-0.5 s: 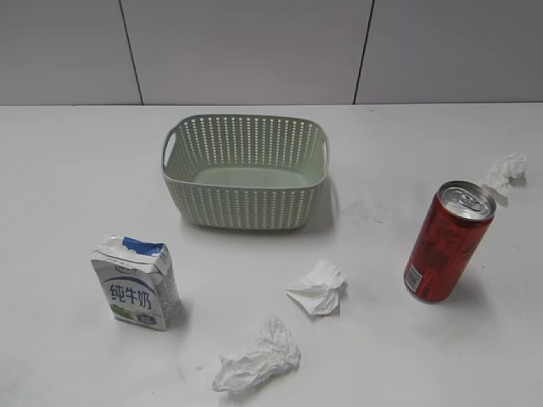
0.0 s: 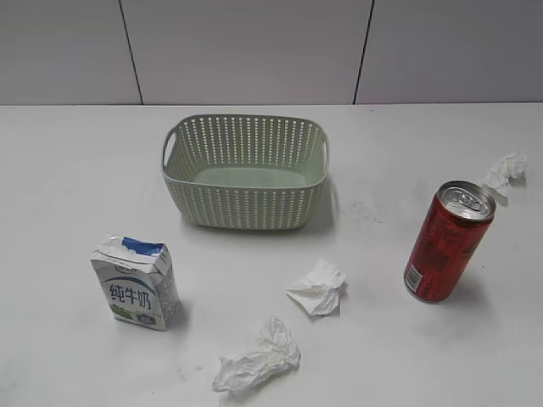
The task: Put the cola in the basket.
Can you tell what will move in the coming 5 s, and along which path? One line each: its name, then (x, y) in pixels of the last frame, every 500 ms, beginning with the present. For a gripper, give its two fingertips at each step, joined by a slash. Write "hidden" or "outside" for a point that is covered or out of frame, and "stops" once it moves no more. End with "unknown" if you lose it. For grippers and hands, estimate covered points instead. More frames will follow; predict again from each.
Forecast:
red cola can: (448, 242) (448, 242) (448, 242) (418, 204) (367, 140) (316, 77) (280, 122) (261, 156) stops
black robot gripper: outside outside (438, 218)/(503, 206) (405, 181)/(469, 168) (351, 121)/(411, 105) (297, 60)/(353, 41) (259, 112)/(308, 91) (235, 142)/(283, 123) (288, 77)/(339, 69) (455, 19)/(511, 22) (540, 129)/(541, 132)

